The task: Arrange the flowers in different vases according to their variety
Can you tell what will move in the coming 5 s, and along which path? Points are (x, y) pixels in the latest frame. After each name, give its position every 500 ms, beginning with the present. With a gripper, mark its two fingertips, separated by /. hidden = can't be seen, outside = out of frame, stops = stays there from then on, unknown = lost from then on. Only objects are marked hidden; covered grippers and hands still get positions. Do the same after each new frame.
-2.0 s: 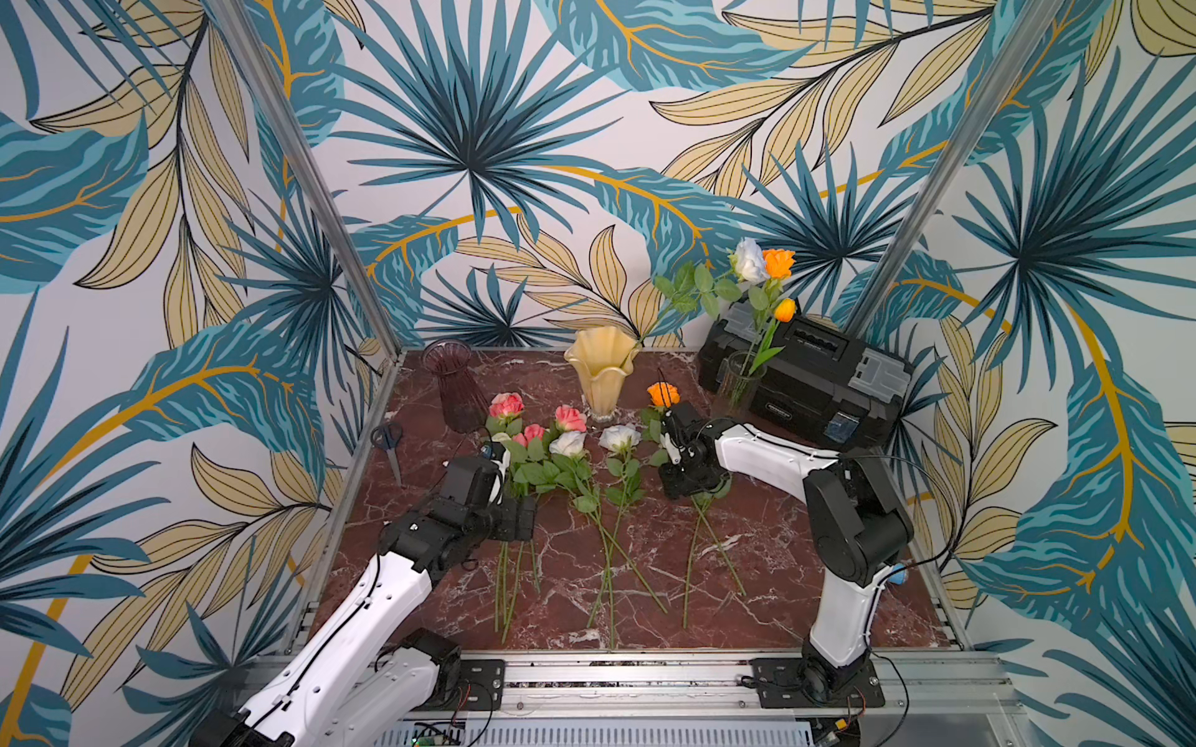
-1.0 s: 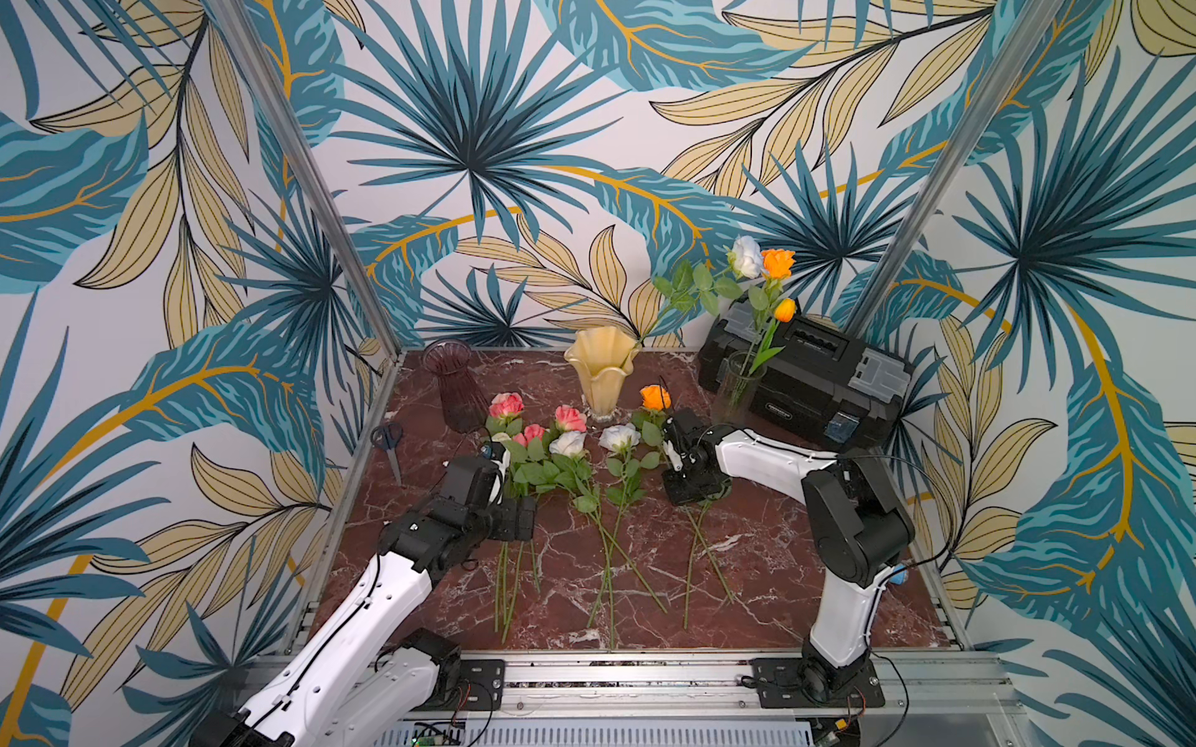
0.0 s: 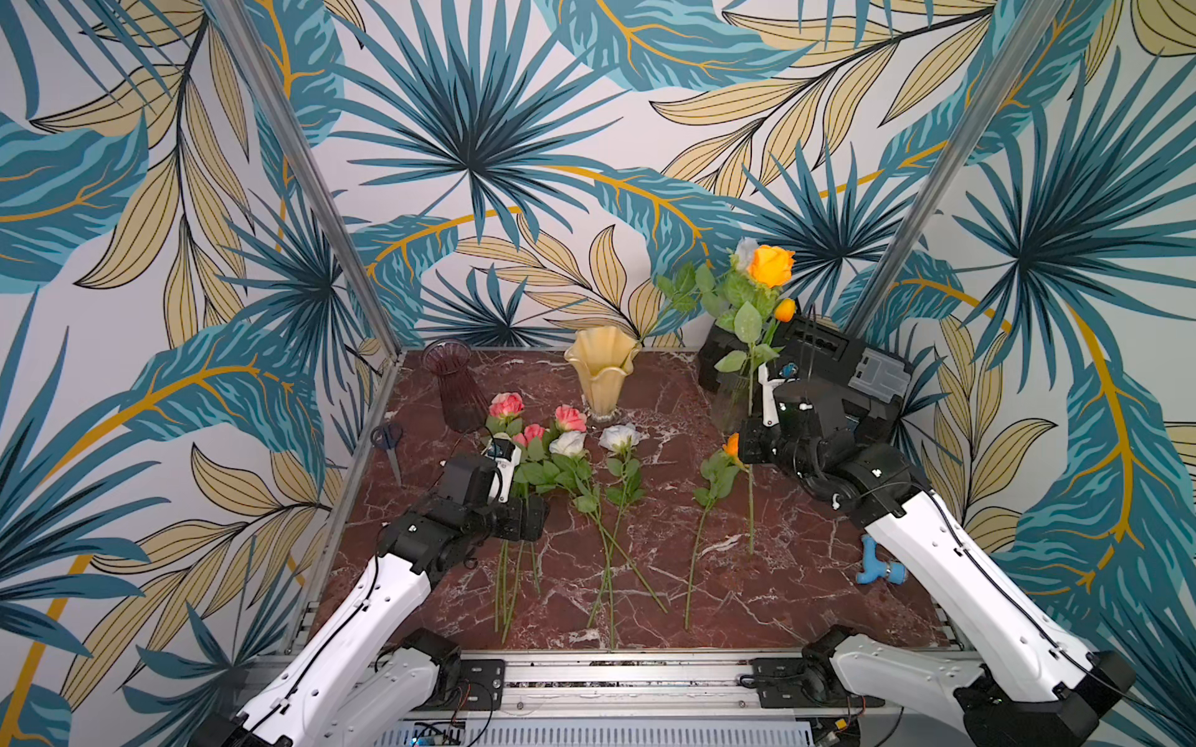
orange rose with long stem: (753, 374) (798, 282) (835, 202) (816, 235) (783, 307) stops
robot's left gripper: (503, 500)/(550, 509) (504, 499)/(551, 508) (503, 500)/(550, 508) (501, 500)/(548, 508) (488, 502)/(537, 509) (464, 508)/(514, 509) (500, 515)/(543, 515) (508, 523)/(545, 523) (516, 535)/(544, 534) (527, 547)/(546, 546) (528, 551)/(544, 550)
robot's right gripper: (742, 422)/(744, 421) (790, 322)/(792, 322) (794, 268)/(796, 268) (783, 275)/(785, 275) (757, 306)/(794, 314) (770, 313)/(814, 323) (753, 363)/(793, 371) (750, 371)/(789, 379) stops

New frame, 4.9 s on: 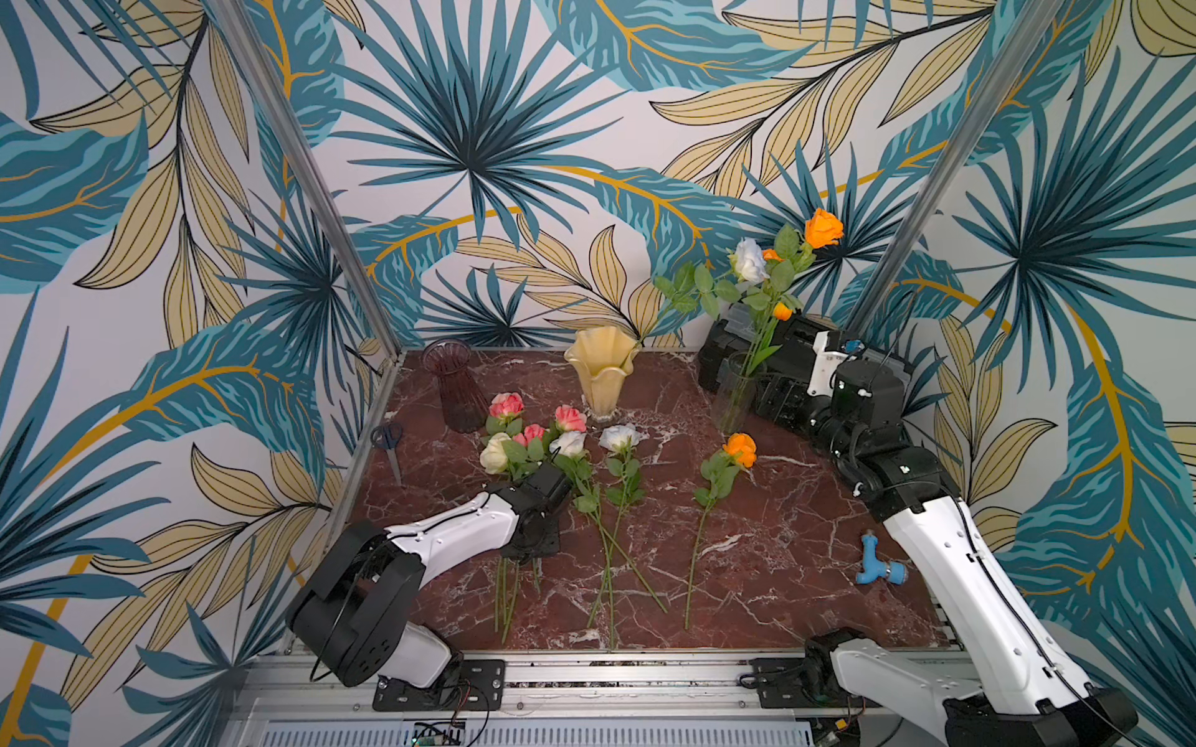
pink tulip: (534, 506) (534, 506) (534, 506) (518, 482) (505, 452) (503, 433) (492, 405) (515, 401) (521, 387) (520, 368) (518, 359)
cream rose: (566, 510) (566, 510) (566, 510) (562, 497) (555, 480) (561, 474) (554, 493) (562, 498) (554, 485) (549, 473) (546, 468)
white rose: (592, 521) (592, 521) (592, 521) (591, 521) (604, 519) (613, 519) (621, 514) stops
robot's left gripper: (528, 550)/(546, 548) (533, 549)/(540, 548) (532, 547)/(533, 547) (510, 534)/(512, 533) (502, 505)/(504, 506) (487, 484)/(489, 484) (482, 463)/(484, 464) (514, 460)/(516, 460) (507, 438)/(509, 439) (512, 411)/(514, 411) (510, 409)/(512, 410)
robot's right gripper: (756, 378)/(794, 385) (758, 380)/(797, 387) (761, 380)/(800, 387) (761, 380)/(800, 387) (759, 387)/(797, 394) (756, 387)/(793, 394) (689, 408)/(715, 405) (626, 434)/(646, 422) (612, 431)/(633, 419) (587, 455)/(609, 439) (546, 500)/(564, 484)

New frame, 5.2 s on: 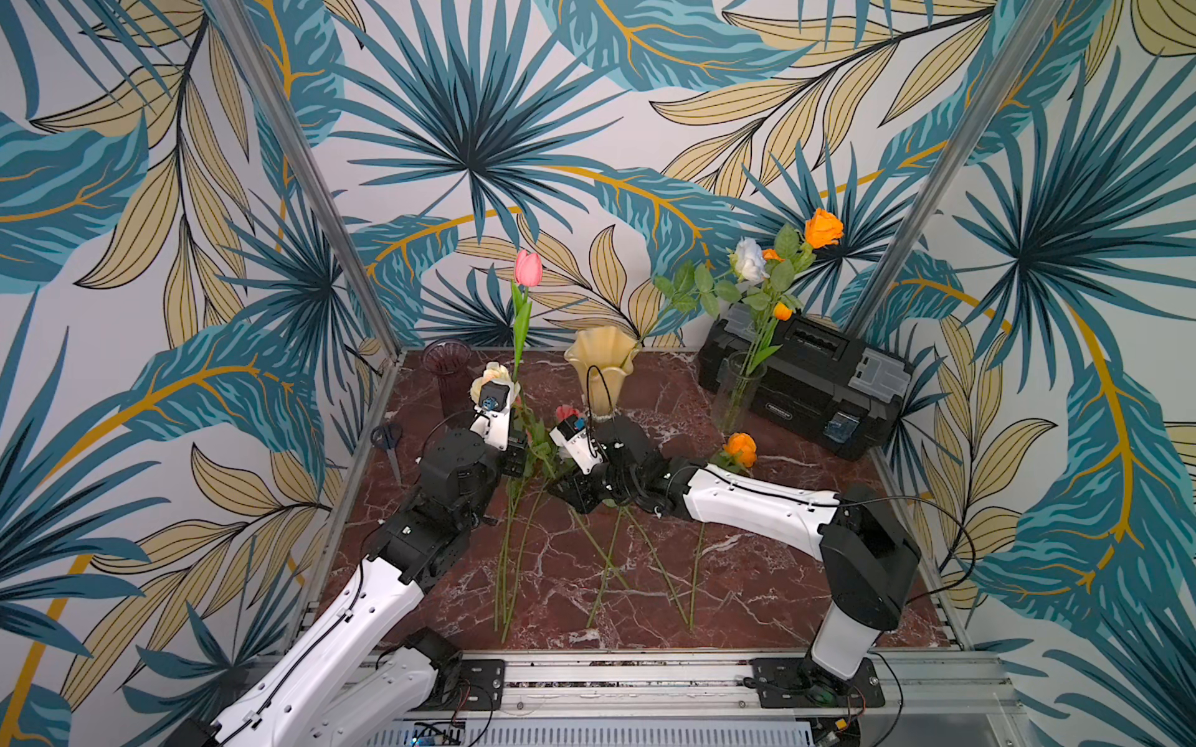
pink tulip: (518, 359) (508, 374) (496, 368) (483, 362) (448, 302) (436, 267) (434, 281) (436, 319) (441, 355) stops
cream rose: (546, 467) (544, 469) (563, 469) (581, 469) (575, 491) stops
robot's left gripper: (510, 409)/(512, 410) (493, 421)/(495, 421) (466, 420)/(468, 420) (478, 414)/(480, 415) (448, 350)/(451, 350) (446, 316)/(448, 316) (439, 320)/(441, 320) (413, 336)/(462, 336) (391, 325)/(448, 322) (409, 367)/(470, 366) (450, 450)/(502, 451)
robot's right gripper: (547, 490)/(550, 487) (567, 476)/(568, 475) (605, 459)/(607, 459) (586, 467)/(610, 455) (599, 459)/(626, 444) (608, 461)/(636, 446) (611, 461)/(640, 447) (612, 463)/(641, 448) (612, 463)/(640, 449) (596, 487)/(623, 475) (576, 513)/(602, 501)

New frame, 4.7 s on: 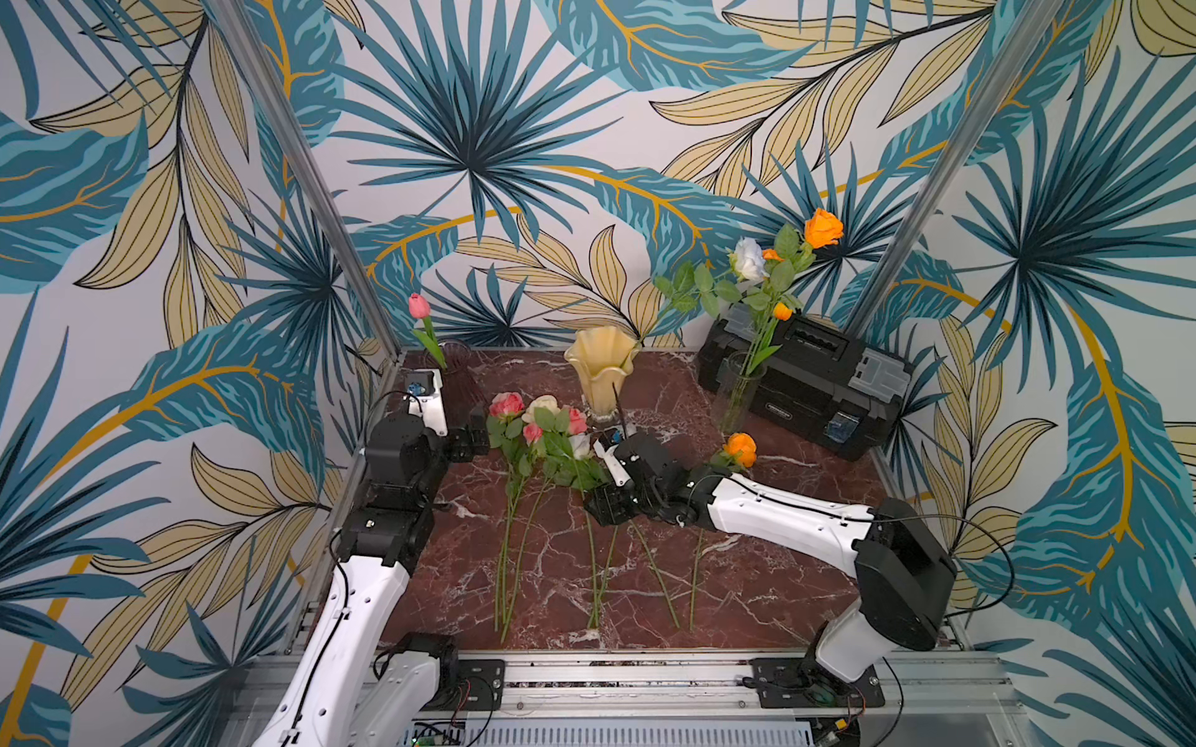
cream rose: (574, 491) (574, 491) (574, 491) (574, 492) (577, 490) (579, 454) (587, 351) (635, 172) (609, 190) (604, 246) (615, 278)
robot's left gripper: (426, 406)/(483, 406) (459, 461)/(509, 462) (473, 478)/(520, 480) (475, 480)/(521, 482) (474, 482)/(521, 484) (473, 482)/(520, 484) (475, 481)/(522, 484) stops
robot's right gripper: (583, 505)/(610, 492) (576, 517)/(601, 506) (573, 524)/(594, 514) (576, 526)/(588, 520) (582, 522)/(584, 521) (588, 490)/(590, 490) (603, 413)/(606, 412) (629, 276)/(632, 276) (612, 270)/(614, 270) (607, 311)/(609, 311) (603, 327)/(633, 321)

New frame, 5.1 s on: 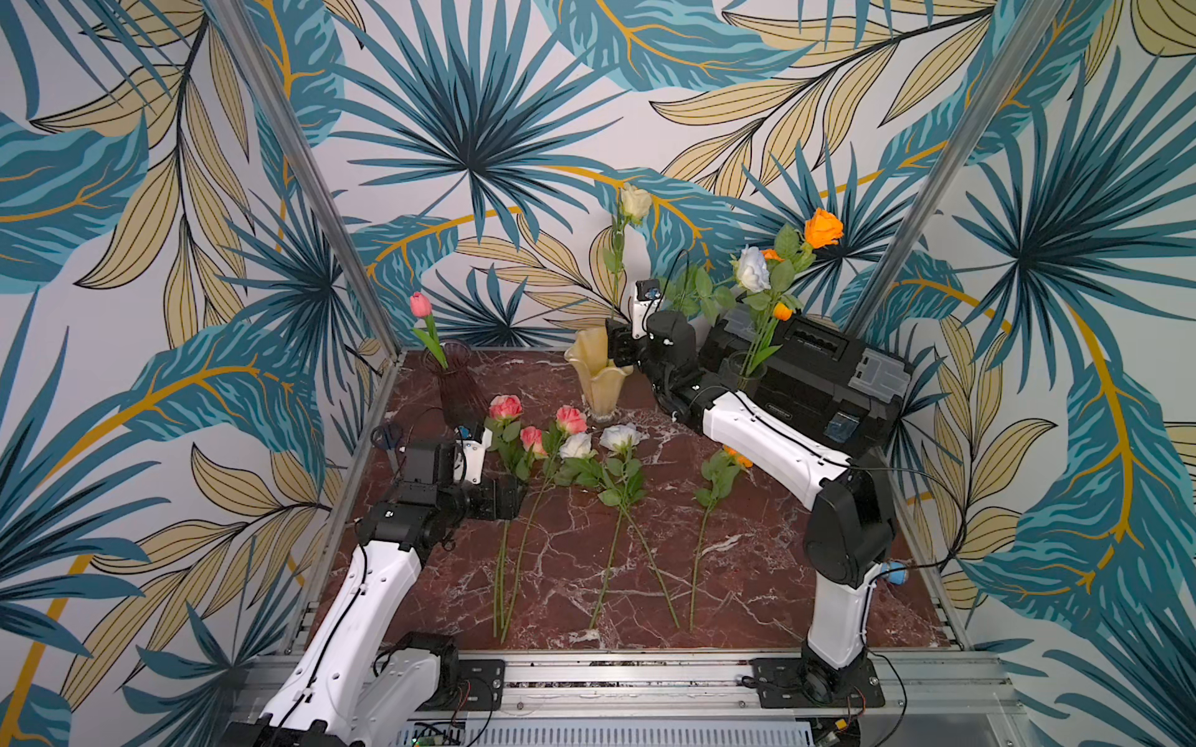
orange rose with shorter stem: (710, 510) (710, 510) (710, 510) (710, 510) (710, 510) (710, 510) (710, 507) (753, 468) (797, 372) (818, 278) (812, 265)
robot's right gripper: (605, 321)/(637, 315) (610, 343)/(643, 333) (667, 430)/(700, 422) (671, 497)/(701, 495) (676, 535)/(704, 537) (682, 543)/(704, 546) (692, 538)/(693, 539) (729, 507)/(730, 507) (766, 423)/(767, 423) (785, 322)/(787, 322) (786, 291)/(788, 292)

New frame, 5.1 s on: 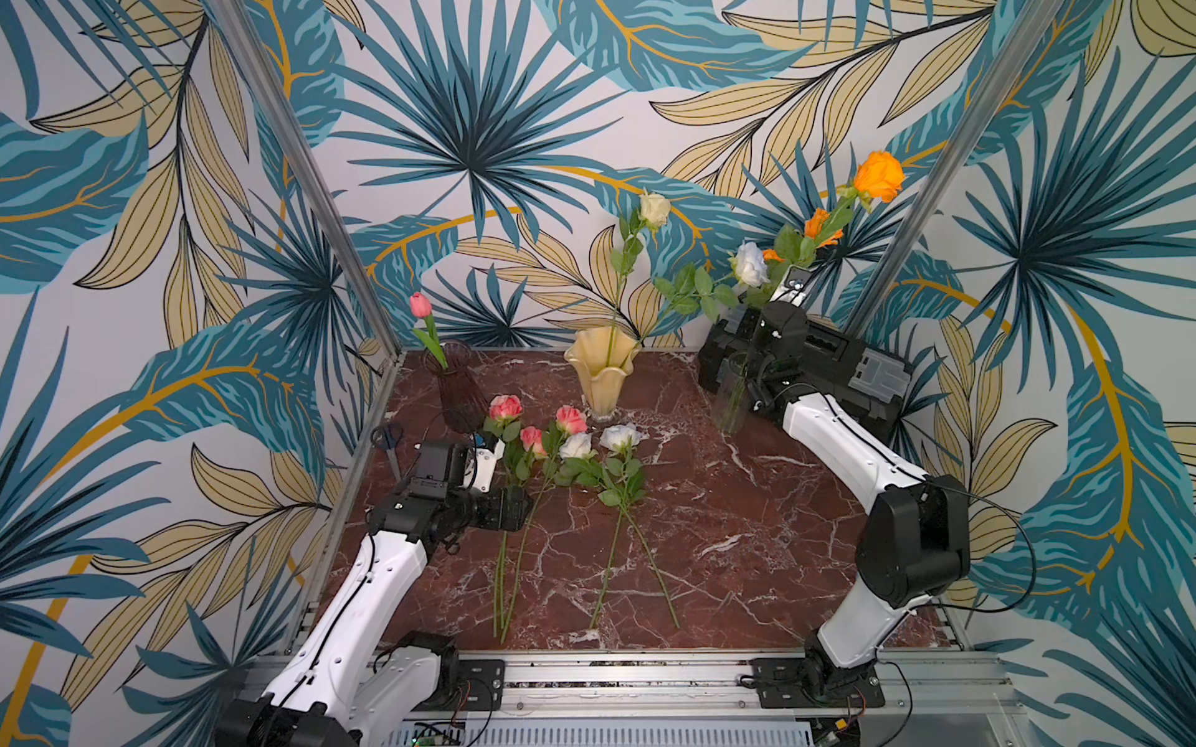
orange rose with shorter stem: (811, 261) (797, 300) (783, 336) stops
robot's left gripper: (489, 498)/(533, 504) (488, 498)/(533, 504) (488, 497)/(533, 504) (472, 497)/(519, 502) (475, 508)/(515, 507) (482, 532)/(509, 530) (488, 536)/(513, 534) (491, 542)/(511, 542) (495, 542)/(509, 542) stops
robot's right gripper: (777, 296)/(779, 296) (758, 323)/(766, 326) (749, 328)/(786, 338) (754, 351)/(794, 360) (740, 396)/(779, 401) (737, 401)/(775, 405) (737, 404)/(774, 408) stops

